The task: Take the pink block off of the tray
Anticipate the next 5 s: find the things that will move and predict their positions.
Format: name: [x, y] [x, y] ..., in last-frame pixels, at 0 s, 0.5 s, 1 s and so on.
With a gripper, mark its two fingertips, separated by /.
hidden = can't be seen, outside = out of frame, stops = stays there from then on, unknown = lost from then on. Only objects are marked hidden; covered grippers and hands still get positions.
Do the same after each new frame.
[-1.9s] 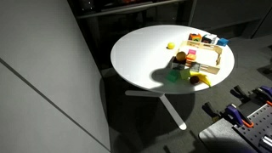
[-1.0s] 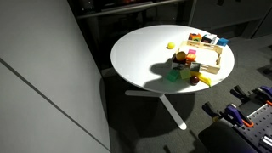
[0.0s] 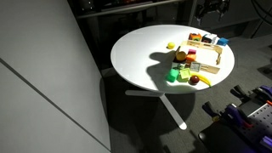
robot gripper: [199, 25]/[219, 22] [194, 32]/[211, 29] [187, 39]/[202, 38] [184, 43]/[199, 42] [184, 46]/[199, 45] [185, 46]/[199, 46] [186, 48]/[200, 48] [185, 50]/[199, 50] [186, 52]/[199, 51] [188, 53]/[198, 52] [187, 51]/[196, 51]

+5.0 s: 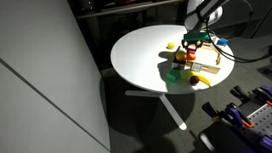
pink block: [191, 52] [188, 46] [186, 44] [185, 46] [187, 46] [189, 47] [194, 50] [199, 54] [204, 57] [202, 59] [197, 60]
orange fruit: [181, 56] [181, 56] [181, 56] [181, 56] [181, 56] [181, 57] [187, 61] [193, 66] [203, 72] [196, 134] [198, 149]
robot gripper: [187, 51]/[196, 51] [184, 45]/[193, 44] [182, 42]/[192, 41] [181, 44]/[190, 42] [182, 44]/[193, 43] [184, 45]/[195, 43] [189, 48]/[200, 46] [194, 52]/[204, 50] [199, 55]/[209, 52] [197, 57]/[207, 54] [192, 58]/[201, 55]

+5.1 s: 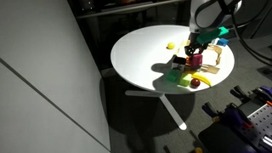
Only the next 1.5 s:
pink block: [196, 60] [195, 69] stops
robot gripper: [191, 58]/[200, 55] [186, 58]/[200, 54] [186, 51]/[200, 47] [195, 48]/[209, 43]

